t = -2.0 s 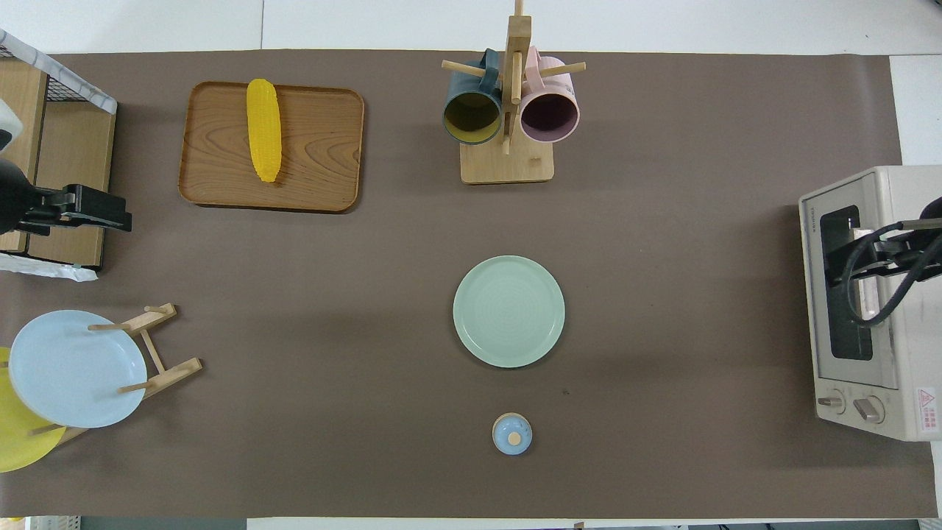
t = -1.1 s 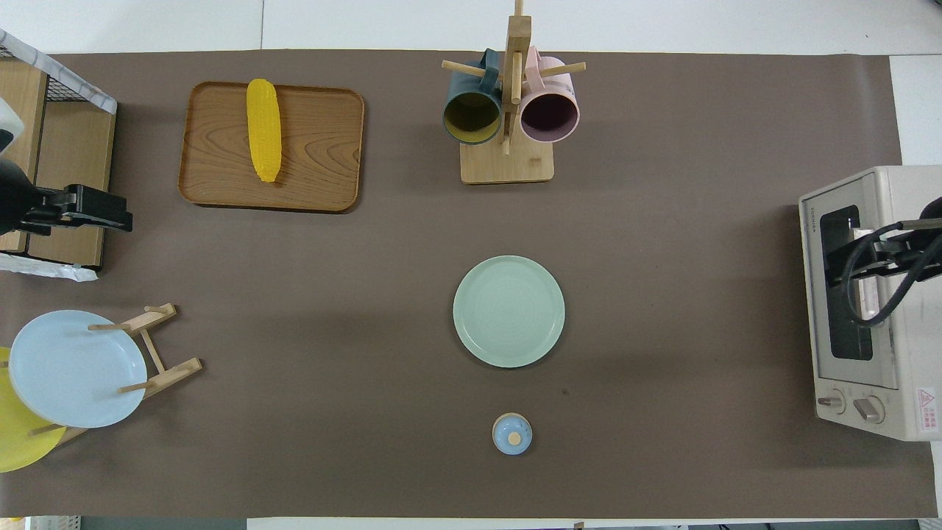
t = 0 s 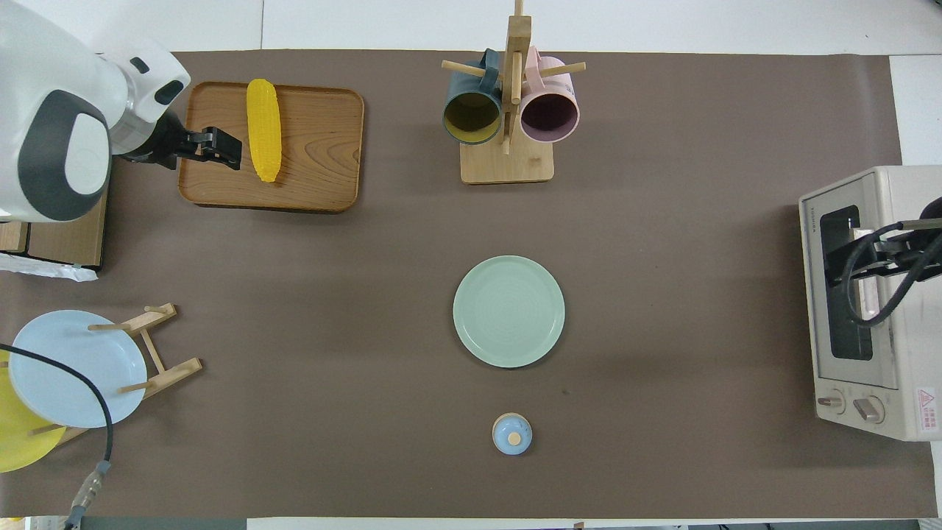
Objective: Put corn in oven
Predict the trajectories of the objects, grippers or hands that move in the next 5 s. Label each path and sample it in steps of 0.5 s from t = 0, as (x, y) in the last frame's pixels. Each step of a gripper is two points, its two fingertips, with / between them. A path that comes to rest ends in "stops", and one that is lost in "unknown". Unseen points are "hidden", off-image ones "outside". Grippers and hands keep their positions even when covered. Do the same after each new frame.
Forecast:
yellow corn cob: (263, 130) (263, 130) (263, 130) (263, 128) (263, 131) (292, 158) (434, 257) (502, 301) (506, 311) stops
robot's left gripper: (231, 160)/(172, 161) (270, 131)/(219, 131) (281, 128)/(231, 126) (280, 123)/(245, 122) (278, 123)/(249, 123) (304, 144)/(269, 148) (451, 244)/(416, 247) (520, 291)/(488, 291) (526, 306)/(493, 305) (511, 290)/(456, 292) (355, 201)/(293, 214)
robot's right gripper: (916, 272)/(835, 278) (916, 272)/(835, 278) (916, 272)/(835, 278) (916, 272)/(835, 278) (916, 272)/(835, 278) (916, 272)/(835, 278) (916, 272)/(835, 278) (916, 272)/(835, 278) (918, 273)/(836, 279) (919, 268)/(854, 271) (879, 298)/(877, 298)

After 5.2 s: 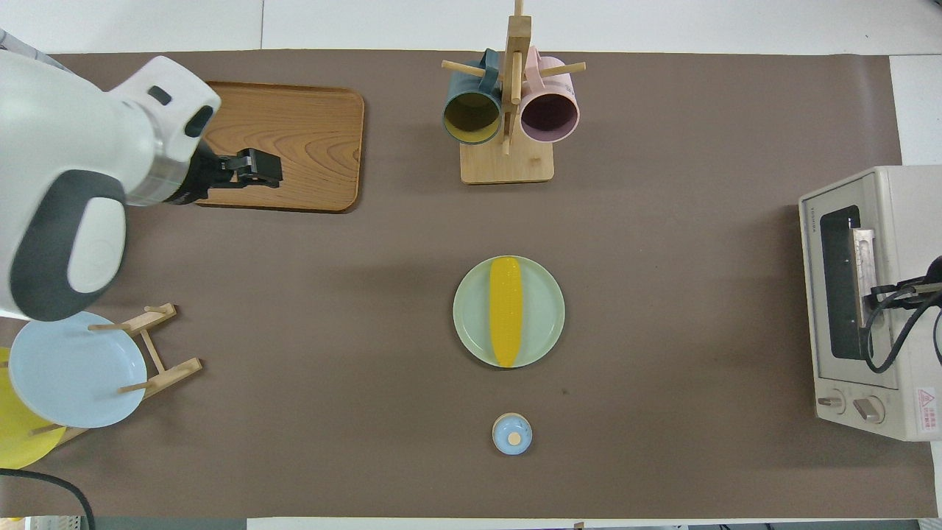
toaster oven door: (846, 277) (835, 279) (820, 281) (796, 284) (777, 286) (766, 288) stops
robot's left gripper: (272, 176)/(206, 188) (159, 201)/(88, 206) (146, 224)/(72, 228) (120, 229)/(44, 236) (125, 222)/(51, 228) (126, 220)/(52, 227) (120, 217)/(43, 223) (109, 231)/(29, 237) stops
robot's right gripper: (877, 301)/(876, 302) (872, 301)/(871, 301) (815, 296)/(814, 296) (766, 293)/(766, 293) (721, 289)/(721, 289) (711, 290)/(711, 290) (707, 290)/(707, 290) (625, 297)/(625, 297) (524, 313)/(522, 312) (463, 310)/(439, 308) (463, 309)/(448, 308)

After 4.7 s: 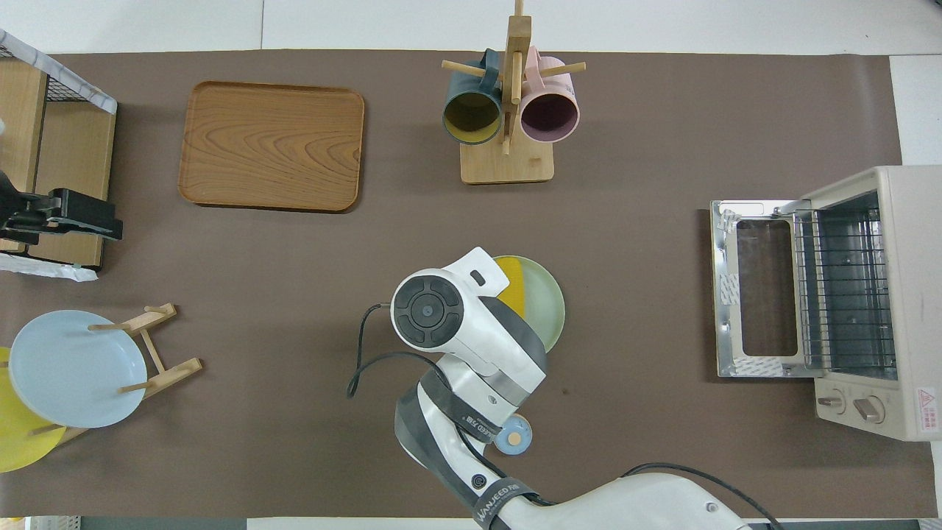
yellow corn cob: (506, 311) (508, 312) (527, 310) (605, 288) (689, 275) hidden hidden hidden hidden hidden hidden
light green plate: (509, 311) (511, 312) (526, 310) (598, 291) (679, 281) hidden hidden hidden hidden hidden (842, 284)
robot's right gripper: (462, 307)/(445, 306) (464, 311)/(450, 310) (473, 315)/(470, 315) (553, 280)/(551, 280) (649, 279)/(647, 279) (737, 293)/(736, 293) (760, 290)/(758, 291) (788, 291)/(786, 291) (804, 293)/(789, 296) (791, 290)/(771, 293) (730, 284)/(723, 285)

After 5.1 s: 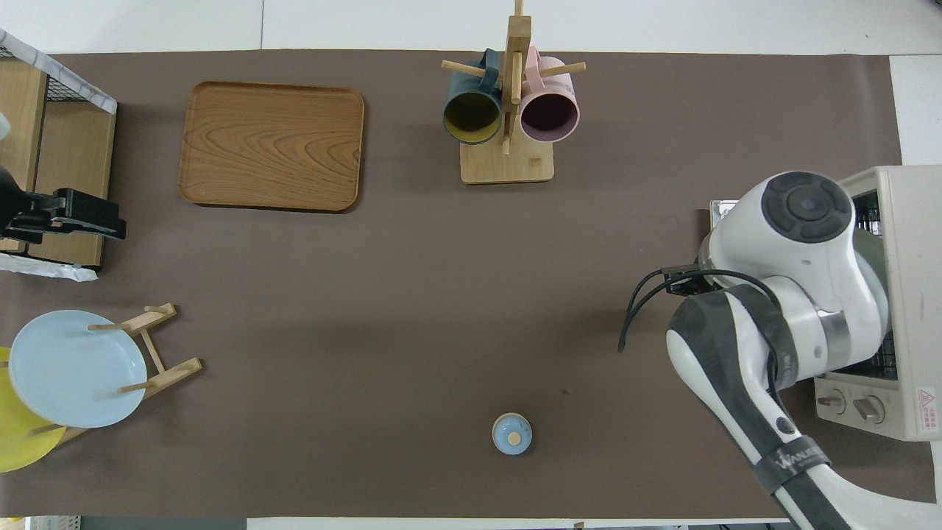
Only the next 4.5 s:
light green plate: (842, 284) (842, 284) (842, 284) (842, 284) (860, 280) hidden (890, 280) stops
toaster oven door: (761, 289) (761, 289) (761, 289) (761, 289) (772, 287) (813, 282) (841, 278) stops
robot's right gripper: (700, 291)/(699, 291) (691, 321)/(691, 321) (701, 332)/(700, 332) (708, 334)/(707, 334) (722, 330)/(722, 330) (810, 310)/(809, 310) (865, 310)/(864, 311) (886, 313)/(885, 314) (864, 294)/(863, 295) (887, 264)/(839, 272)

